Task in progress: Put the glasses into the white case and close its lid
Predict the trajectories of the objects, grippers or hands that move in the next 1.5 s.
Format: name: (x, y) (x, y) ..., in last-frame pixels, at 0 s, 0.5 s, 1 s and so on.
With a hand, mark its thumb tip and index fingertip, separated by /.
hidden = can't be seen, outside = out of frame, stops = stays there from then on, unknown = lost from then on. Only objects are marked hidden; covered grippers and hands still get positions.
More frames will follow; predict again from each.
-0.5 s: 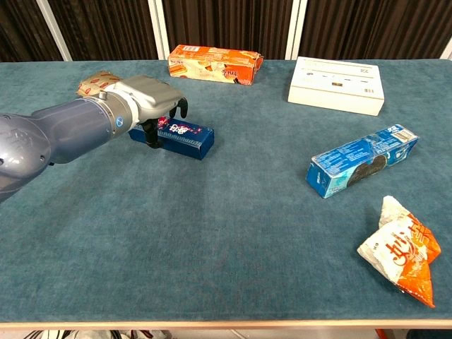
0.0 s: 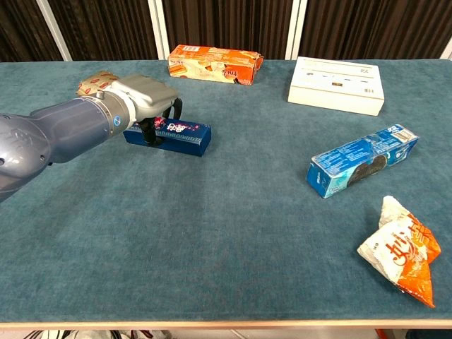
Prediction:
five-fingered robot hand: (160, 142)/(176, 119) (157, 142)/(179, 116) (150, 123)/(178, 73) (27, 98)/(56, 27)

